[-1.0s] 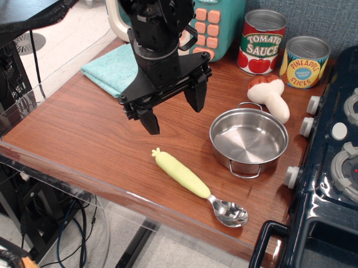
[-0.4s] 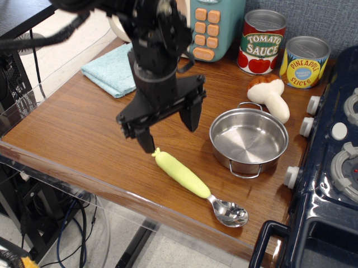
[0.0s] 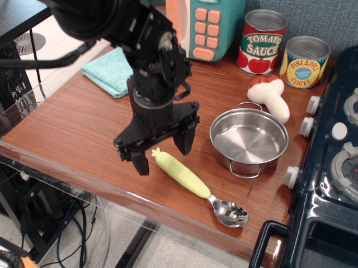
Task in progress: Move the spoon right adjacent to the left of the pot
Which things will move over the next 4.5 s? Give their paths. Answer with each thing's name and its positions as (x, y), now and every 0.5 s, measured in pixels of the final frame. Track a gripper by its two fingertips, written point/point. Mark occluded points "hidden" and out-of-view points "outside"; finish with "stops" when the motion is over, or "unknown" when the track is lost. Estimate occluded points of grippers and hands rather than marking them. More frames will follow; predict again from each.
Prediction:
spoon with yellow-green handle: (199, 188) (201, 188) (202, 194) (201, 152) (199, 110) (215, 90) (210, 97) (206, 103) stops
black robot gripper: (144, 174)/(186, 154) (155, 189)/(194, 172) (168, 186)/(193, 176) (174, 144)/(198, 136) (180, 101)/(204, 97) (203, 82)/(226, 80) (204, 88)/(224, 89) (199, 95)/(221, 97) (200, 95)/(233, 98) (197, 74)/(235, 75)

